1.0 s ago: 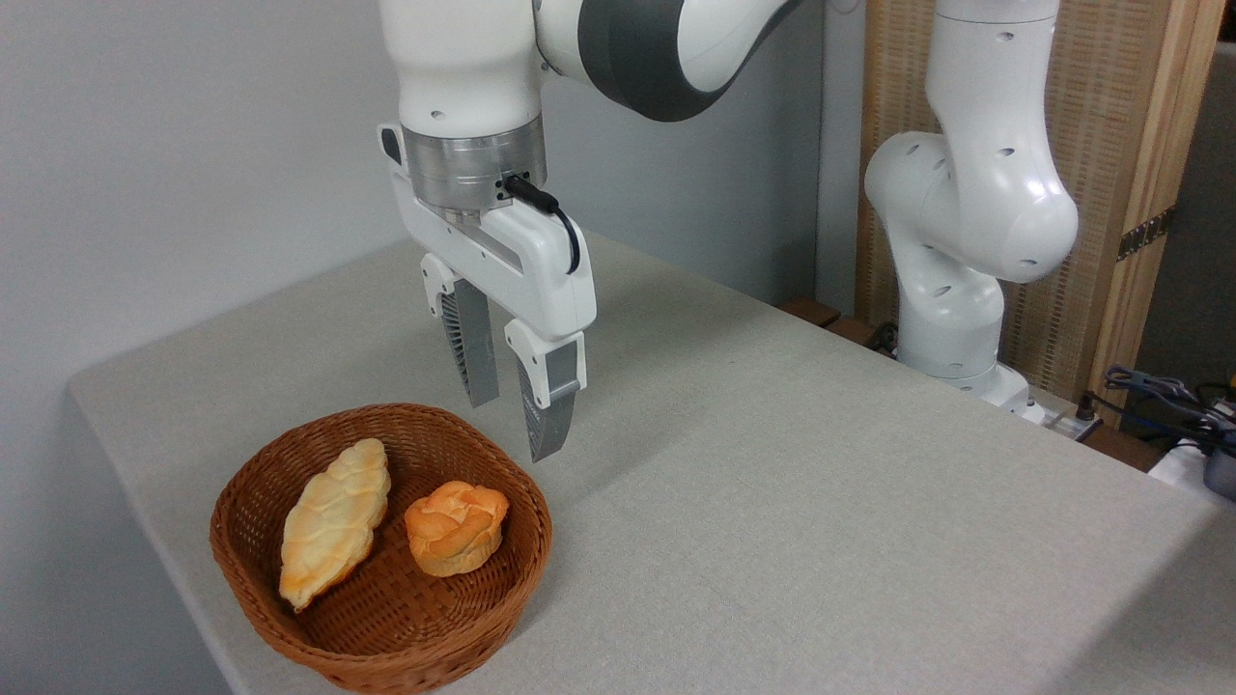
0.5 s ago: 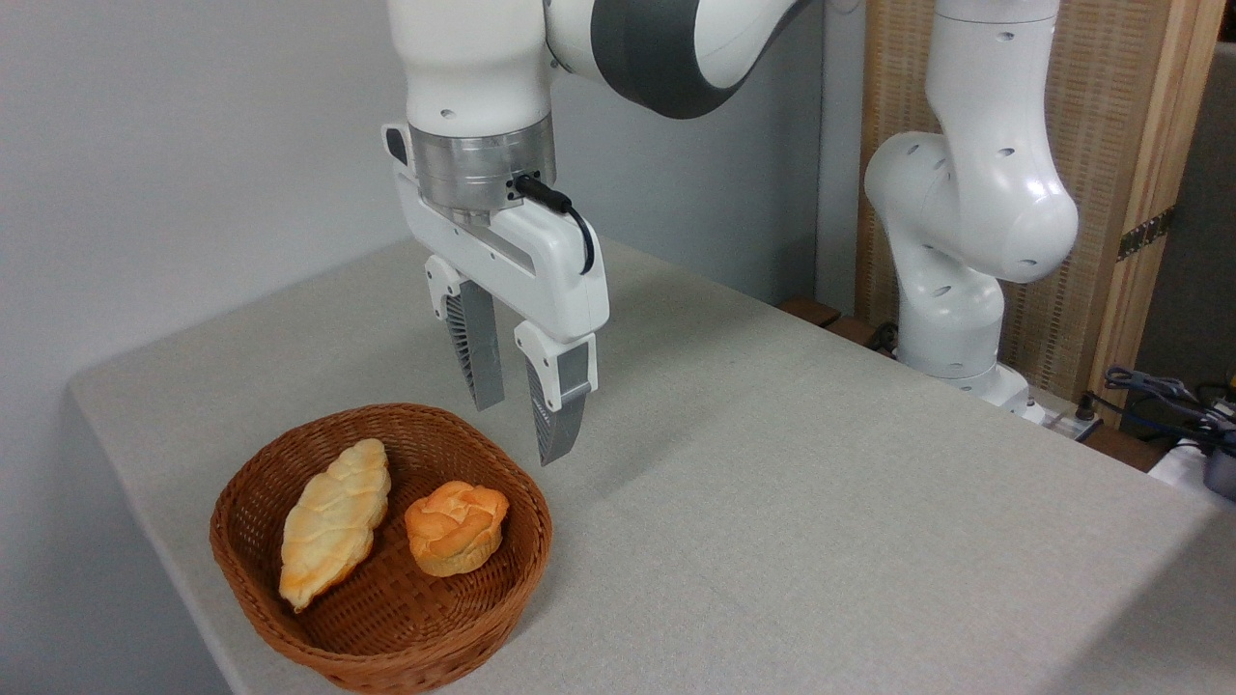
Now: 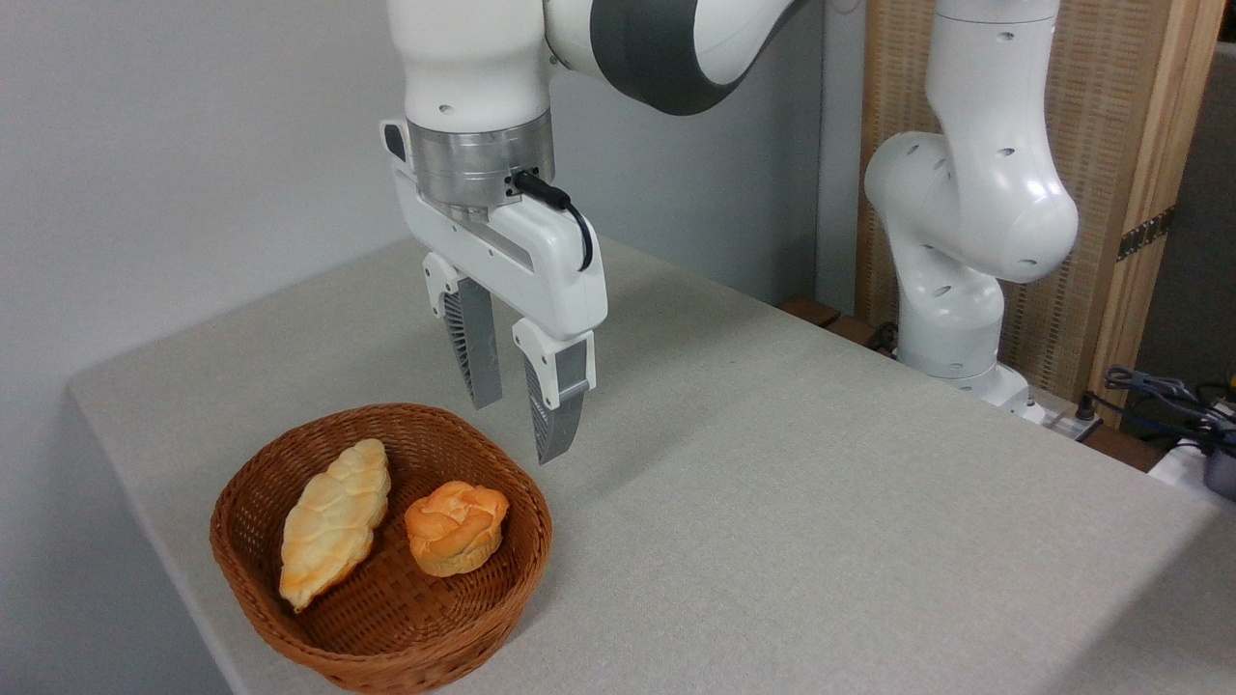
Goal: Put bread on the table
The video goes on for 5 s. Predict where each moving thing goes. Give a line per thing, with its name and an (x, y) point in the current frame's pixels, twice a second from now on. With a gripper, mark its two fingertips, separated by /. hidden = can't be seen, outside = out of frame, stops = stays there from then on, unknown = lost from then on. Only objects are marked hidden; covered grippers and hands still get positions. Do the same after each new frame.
round orange bread roll: (456, 527) (456, 527) (456, 527) (456, 527) (456, 527) (454, 527) (476, 513) (541, 479) (606, 444) (604, 453) (612, 463)
robot gripper: (489, 404)/(552, 458) (462, 427)/(517, 482) (436, 451)/(482, 507) (436, 476)/(475, 532) (439, 494)/(476, 549) (443, 501)/(470, 544) (473, 494)/(489, 517) (535, 460)/(557, 484) (597, 427)/(626, 450) (589, 431)/(623, 461) (560, 417)/(612, 465)

